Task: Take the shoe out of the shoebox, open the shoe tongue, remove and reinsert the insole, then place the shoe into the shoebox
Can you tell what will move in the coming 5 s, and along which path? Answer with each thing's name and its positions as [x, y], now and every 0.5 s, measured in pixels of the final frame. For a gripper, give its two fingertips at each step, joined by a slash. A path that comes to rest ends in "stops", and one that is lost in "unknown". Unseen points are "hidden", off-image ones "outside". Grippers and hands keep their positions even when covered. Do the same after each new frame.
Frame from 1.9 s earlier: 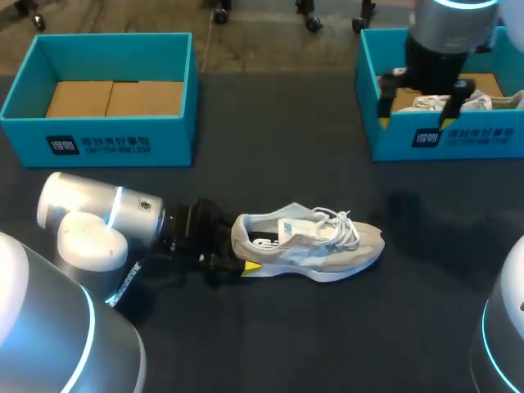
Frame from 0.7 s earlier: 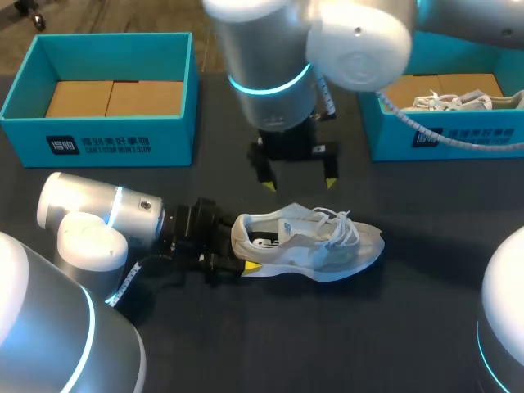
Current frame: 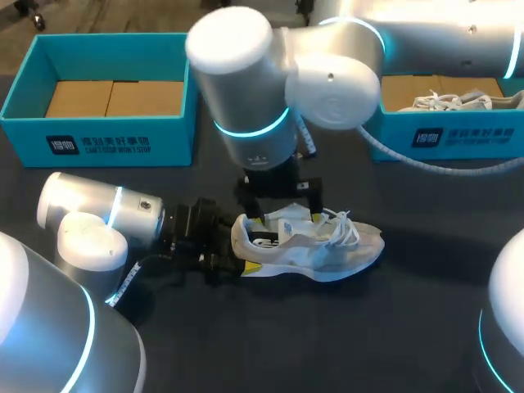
robot's right gripper: [265, 223]/[311, 220] [269, 224]/[315, 221] [266, 226]/[311, 222] [262, 234]/[305, 226] [269, 247]/[310, 236] [284, 249]/[323, 235] [302, 237]/[314, 232] [321, 227]/[322, 227] [360, 227]/[361, 226] [369, 229]/[380, 227] [364, 242]/[391, 239]

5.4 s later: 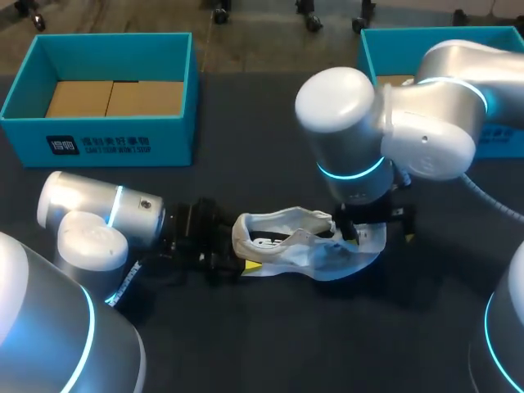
robot's right gripper: [360, 242]/[405, 238] [366, 227]/[411, 221] [366, 229]/[410, 224] [351, 216]/[393, 198] [338, 198]/[369, 164] [320, 198]/[335, 158] [304, 202]/[306, 193] [292, 220]/[292, 220] [291, 222]/[291, 222] [297, 228]/[297, 228] [289, 236]/[289, 236]

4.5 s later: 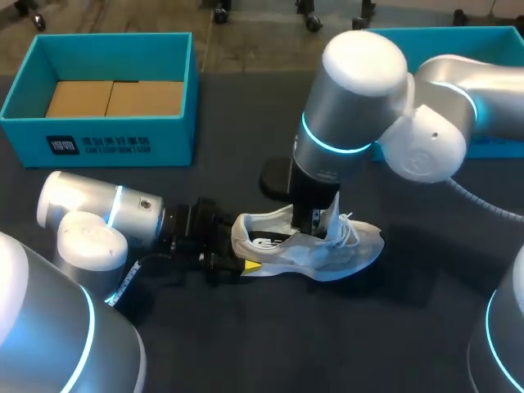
black insole with white logo: [308, 247] [308, 247] [308, 247] [308, 247] [307, 248] [307, 247] [306, 243] [305, 236] [300, 227] [293, 223] [290, 223]
robot's right gripper: [297, 228]/[297, 228] [289, 236]/[289, 236] [288, 246]/[288, 232] [285, 246]/[284, 230] [279, 251]/[279, 245] [283, 253]/[283, 252] [289, 236]/[289, 235] [292, 218]/[292, 217] [283, 201]/[283, 201] [269, 198]/[269, 197] [273, 212]/[269, 192]

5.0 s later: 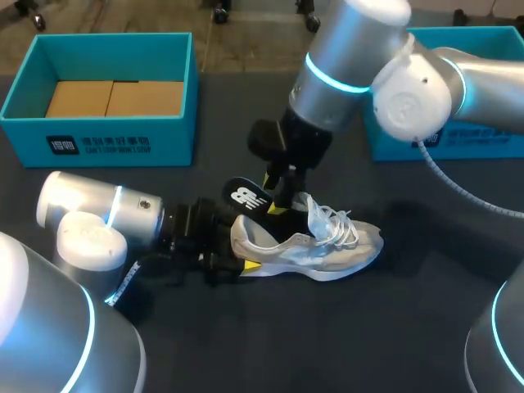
black insole with white logo: [290, 223] [290, 223] [290, 223] [290, 223] [290, 223] [286, 219] [273, 198] [260, 173] [250, 149] [249, 123] [252, 113]
robot's right gripper: [273, 212]/[269, 192] [275, 211]/[267, 182] [268, 207]/[270, 187] [263, 212]/[265, 201] [262, 217]/[262, 210] [254, 205]/[254, 204] [242, 174]/[242, 173] [230, 143]/[230, 143] [222, 116]/[223, 115] [221, 96]/[221, 95] [221, 95]/[221, 94]

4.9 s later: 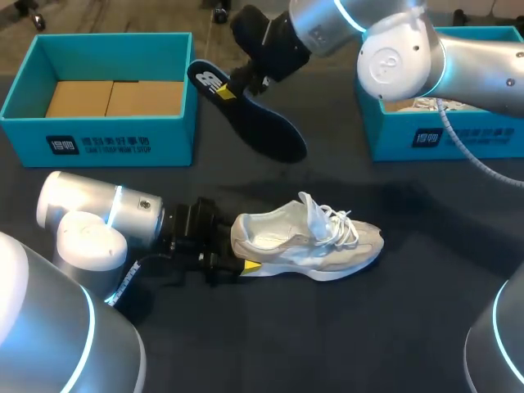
black insole with white logo: [251, 116] [254, 102] [257, 88] [249, 80] [255, 82] [262, 76] [274, 85] [287, 94] [295, 109] [297, 132] [301, 147]
robot's right gripper: [221, 95]/[221, 94] [224, 91]/[224, 90] [233, 55]/[233, 54] [233, 48]/[233, 48] [249, 44]/[249, 44] [250, 24]/[250, 24] [260, 15]/[260, 15] [273, 26]/[273, 26] [281, 53]/[281, 54] [284, 81]/[284, 81] [289, 95]/[289, 95]

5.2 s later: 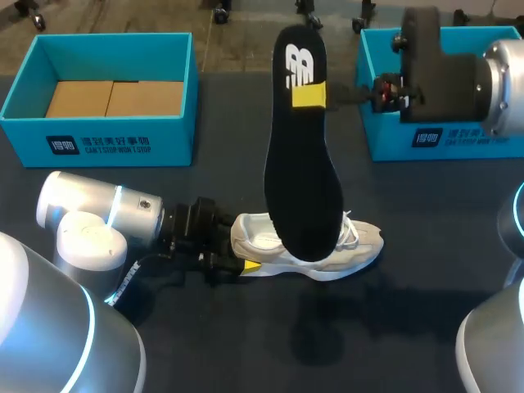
black insole with white logo: [303, 151] [315, 160] stops
robot's left gripper: [260, 234]/[260, 265] [260, 234]/[260, 265] [260, 234]/[260, 265] [254, 229]/[253, 264] [242, 217]/[238, 252] [237, 210]/[232, 245] [237, 205]/[231, 241] [243, 195]/[234, 230] [244, 193]/[237, 227] [248, 193]/[243, 227] [251, 203]/[252, 238]
robot's right gripper: [294, 99]/[294, 100] [306, 108]/[306, 108] stops

